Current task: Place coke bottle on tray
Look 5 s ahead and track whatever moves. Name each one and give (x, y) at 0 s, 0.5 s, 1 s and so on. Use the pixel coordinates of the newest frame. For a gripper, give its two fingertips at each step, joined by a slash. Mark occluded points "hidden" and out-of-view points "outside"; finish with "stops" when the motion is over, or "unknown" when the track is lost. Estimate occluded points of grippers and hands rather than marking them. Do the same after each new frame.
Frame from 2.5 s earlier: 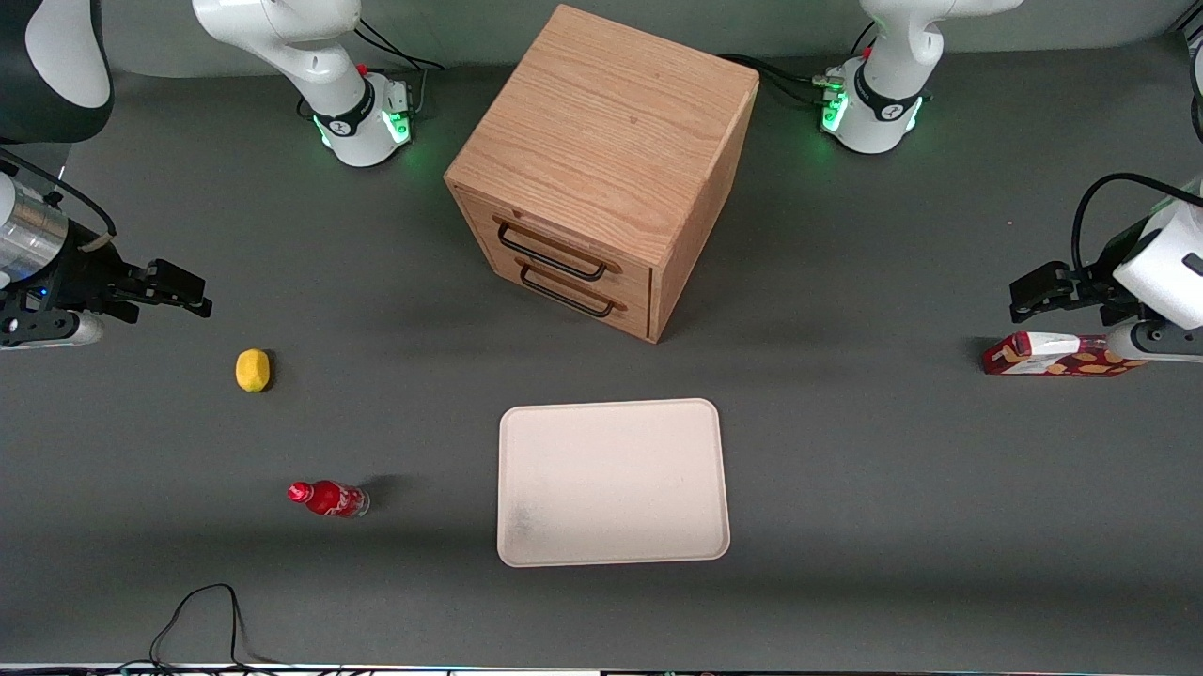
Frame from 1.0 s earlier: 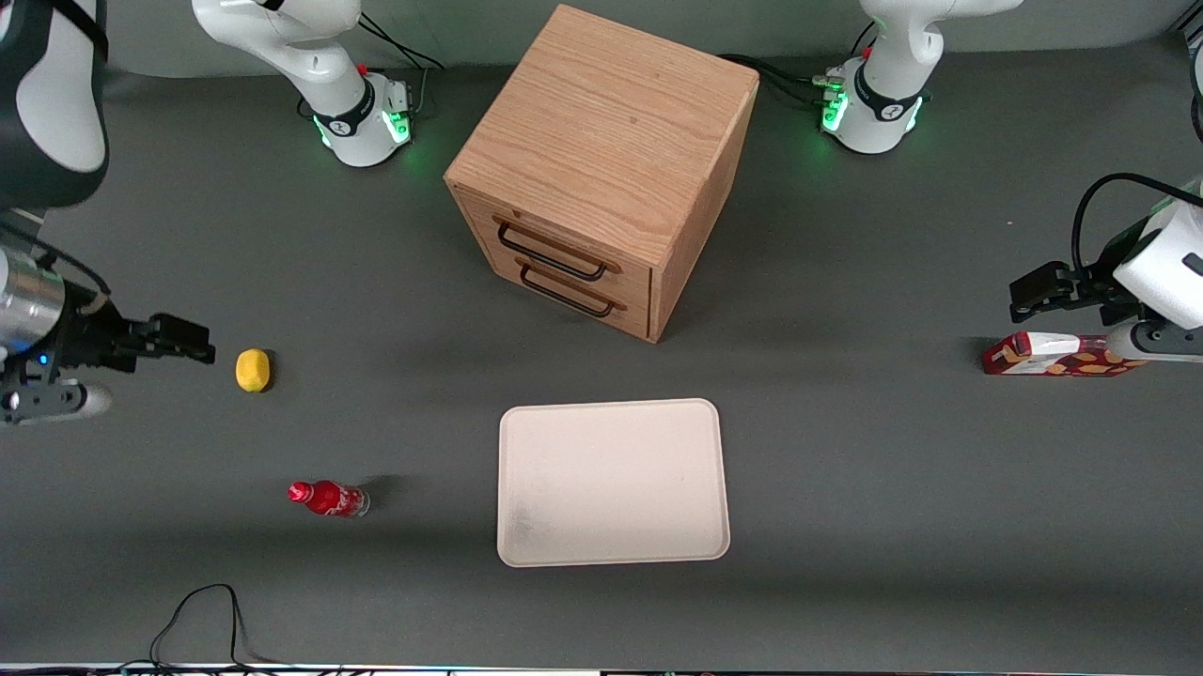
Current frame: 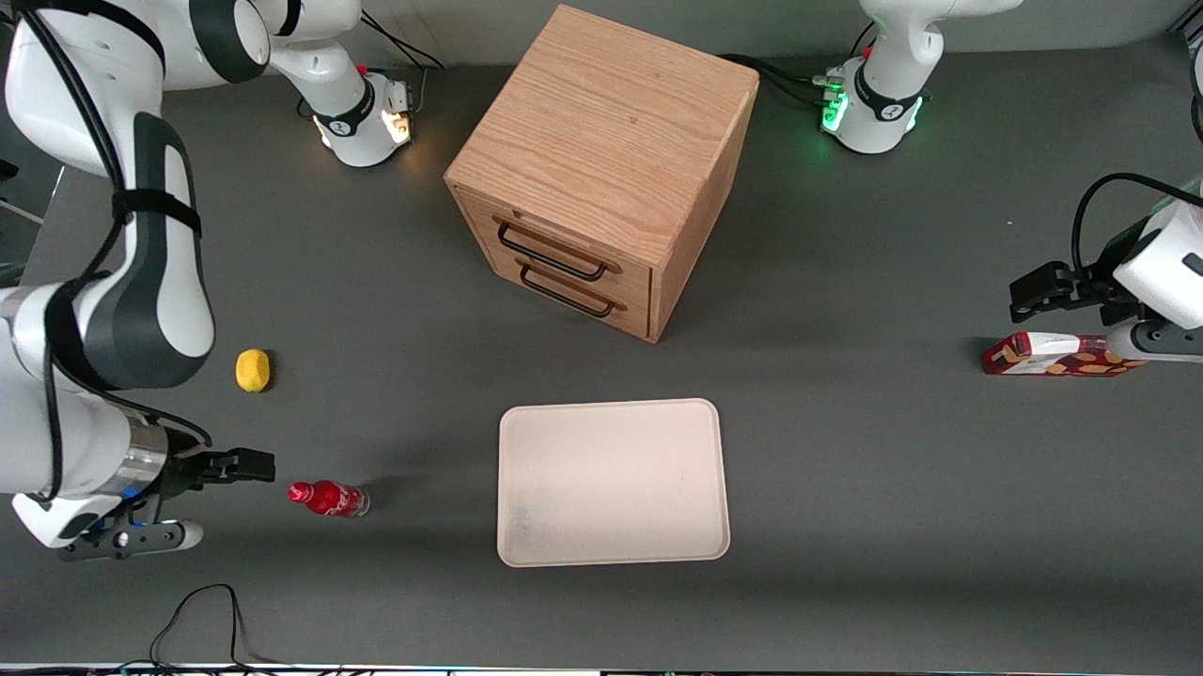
red coke bottle: (331, 498) (331, 498) (331, 498) (331, 498) (331, 498) (331, 498) (331, 498) (303, 470) (224, 407) (285, 440) (409, 524)
gripper: (205, 483)/(271, 476) (246, 510)/(307, 502) (275, 508)/(328, 500) (284, 507)/(336, 499) (285, 497)/(331, 490) (295, 489)/(319, 485) (297, 489)/(316, 486) (265, 462)/(286, 459) (170, 389)/(194, 386) (231, 419)/(255, 414) (365, 504)/(388, 497)

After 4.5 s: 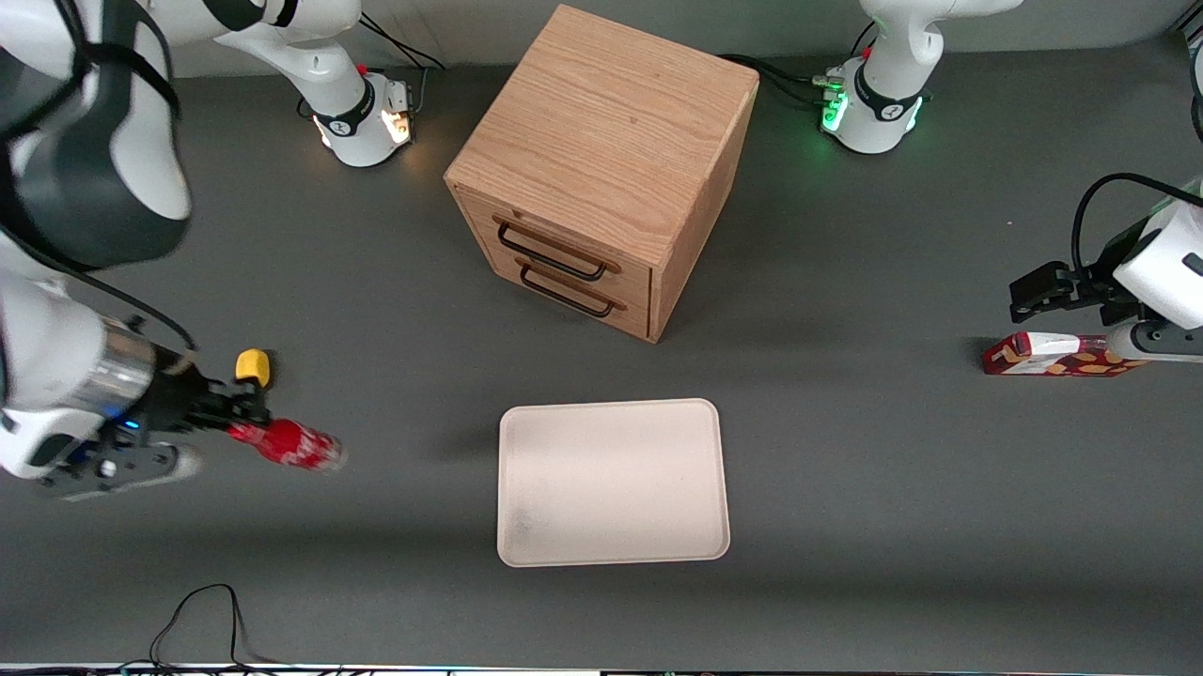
red coke bottle: (291, 443) (415, 526) (483, 543) (508, 522) (515, 511) stops
gripper: (244, 427)/(268, 422) (374, 510)/(396, 503) (450, 523)/(472, 513) (478, 506)/(497, 497) (485, 494)/(504, 486) (486, 490)/(505, 482) (469, 499)/(518, 480) (402, 491)/(465, 473) (210, 430)/(281, 427) (165, 361)/(233, 362) (168, 311)/(229, 310)

